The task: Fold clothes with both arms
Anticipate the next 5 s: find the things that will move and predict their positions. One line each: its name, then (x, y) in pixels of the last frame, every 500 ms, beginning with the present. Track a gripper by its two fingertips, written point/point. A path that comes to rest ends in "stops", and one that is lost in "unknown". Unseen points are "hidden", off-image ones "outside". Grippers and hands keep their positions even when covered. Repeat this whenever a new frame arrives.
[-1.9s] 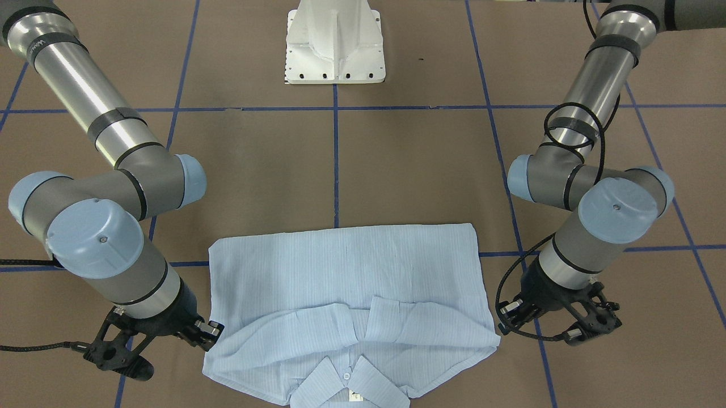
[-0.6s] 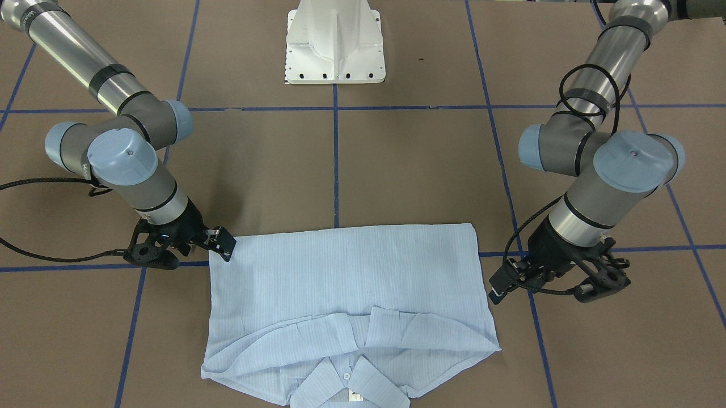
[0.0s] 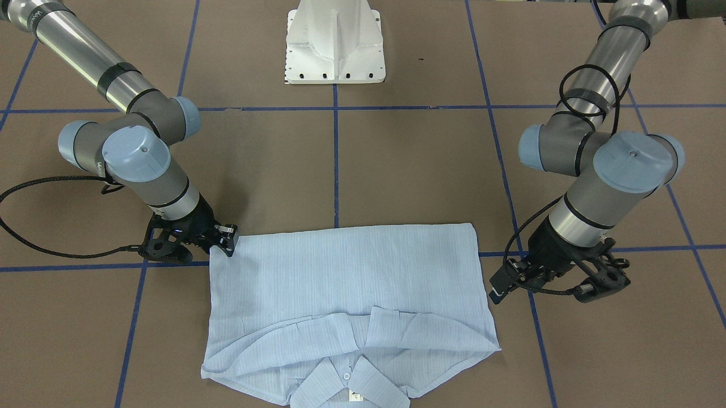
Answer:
light blue shirt: (348, 308) (334, 301) (306, 276) (261, 215) (240, 155) stops
robot's left gripper: (529, 290)/(493, 299) (529, 290)/(494, 299) (529, 289)/(493, 298) (519, 279)/(485, 288) (518, 265)/(484, 273) (485, 245)/(452, 250) (408, 182)/(376, 187) (372, 149)/(342, 155) (371, 154)/(342, 160) (366, 159)/(340, 165) (363, 162)/(340, 168)
robot's right gripper: (233, 253)/(209, 250) (223, 243)/(223, 243) (188, 193)/(188, 193) (193, 97)/(192, 97) (213, 33)/(213, 34) (242, 37)/(216, 49) (222, 74)/(187, 88) (206, 96)/(170, 107) stops

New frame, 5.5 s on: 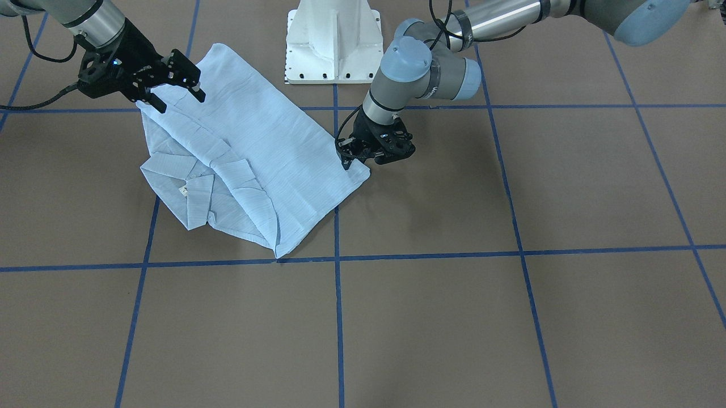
light blue shirt: (240, 155) (248, 162) (275, 179) (298, 209) (321, 240) (325, 245) stops
robot's left gripper: (361, 164)/(342, 168) (354, 171)/(354, 171) (387, 211)/(387, 211) (391, 282)/(391, 282) (399, 329)/(399, 329) (422, 330)/(402, 336) (452, 285)/(415, 293) (477, 224)/(439, 228) (482, 210)/(444, 212) stops
robot's right gripper: (203, 101)/(167, 111) (202, 102)/(166, 112) (200, 105)/(164, 114) (196, 108)/(160, 117) (197, 110)/(160, 119) (208, 123)/(171, 132) (248, 132)/(209, 139) (300, 129)/(261, 134) (311, 136)/(276, 142) (303, 140)/(268, 146) (292, 145)/(257, 151)

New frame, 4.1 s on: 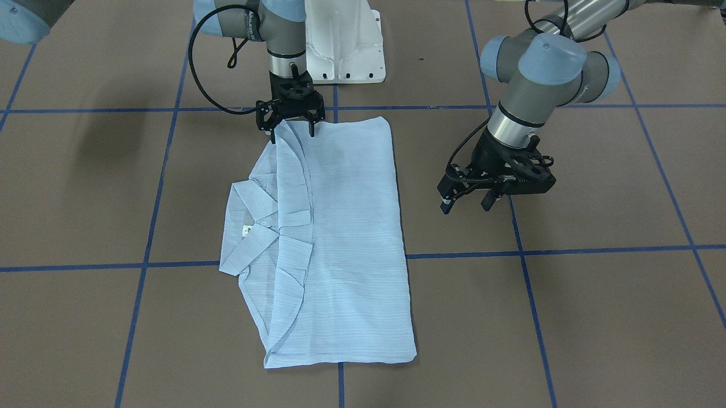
robot's left gripper: (482, 210)/(445, 212) (481, 209)/(444, 212) (478, 208)/(441, 210) (475, 206)/(438, 208) (474, 207)/(436, 208) (473, 207)/(435, 209) (470, 206)/(433, 207) (467, 206)/(430, 207) (464, 205)/(426, 206) (460, 204)/(423, 205) (452, 200)/(414, 201)
robot's right gripper: (310, 137)/(275, 143) (300, 140)/(265, 147) (284, 149)/(248, 155) (218, 155)/(177, 160) (241, 166)/(198, 173) (287, 189)/(246, 197) (294, 190)/(256, 198) (292, 191)/(254, 199) (287, 193)/(250, 201) (252, 206)/(212, 214) (210, 201)/(165, 212)

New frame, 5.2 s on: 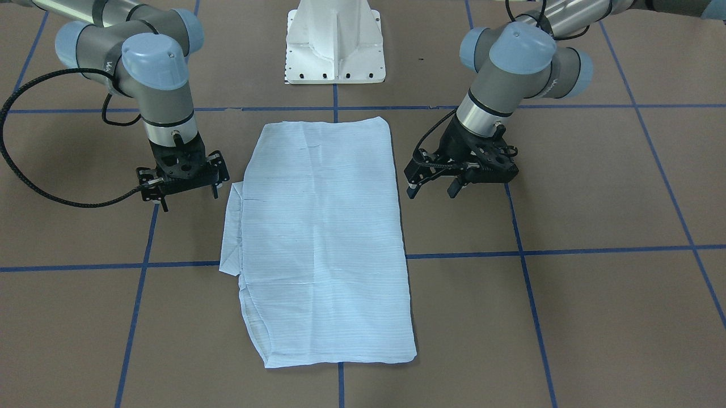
robot's left gripper: (447, 196)/(410, 196) (415, 151)/(379, 151) (390, 119)/(358, 122) (390, 122)/(362, 126) (386, 125)/(365, 128) (387, 129)/(369, 132) (382, 130)/(371, 132) (376, 130)/(375, 130) stops
robot's right gripper: (214, 196)/(169, 208) (230, 168)/(185, 176) (244, 150)/(201, 156) (249, 144)/(206, 150) (249, 143)/(206, 149) (249, 143)/(205, 149) (248, 143)/(205, 149) (250, 142)/(207, 148) (279, 129)/(240, 129) (298, 126)/(265, 116) (300, 132)/(270, 116)

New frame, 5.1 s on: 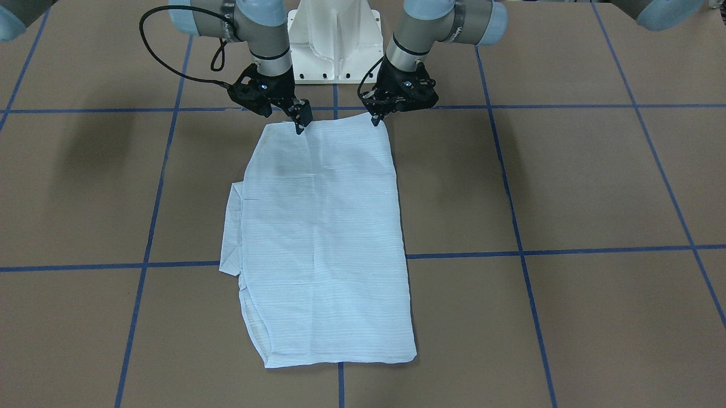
robot's right gripper: (300, 131)/(271, 115) (302, 134)/(273, 118) (299, 136)/(270, 119) (298, 136)/(270, 119) (295, 135)/(275, 123) (295, 134)/(278, 125) (288, 131)/(288, 131) (289, 131)/(288, 131) (299, 136)/(279, 124) stops

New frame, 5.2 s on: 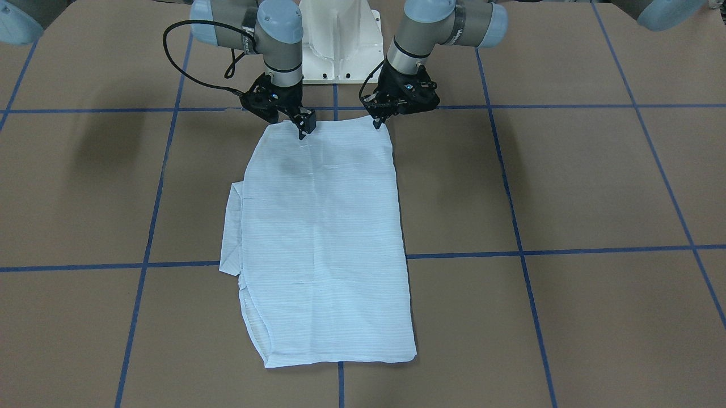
light blue shirt: (323, 244) (323, 244) (322, 244) (322, 243) (321, 233) (322, 210) (322, 186) (324, 153) (324, 158) (324, 171) (324, 182)
robot's left gripper: (376, 128)/(376, 128) (377, 129)/(377, 129) (377, 129)/(377, 129) (377, 129)/(377, 129) (376, 128)/(376, 128) (370, 111)/(370, 111) (366, 65)/(366, 65) (366, 35)/(366, 35) (376, 67)/(376, 67) (379, 120)/(379, 120) (387, 153)/(386, 153)
robot's right gripper: (301, 138)/(274, 122) (299, 137)/(276, 123) (297, 135)/(280, 125) (291, 131)/(290, 130) (294, 127)/(293, 126) (294, 113)/(294, 113) (299, 77)/(298, 77) (302, 43)/(301, 43) (293, 78)/(292, 77) (289, 106)/(289, 106) (284, 134)/(283, 134)

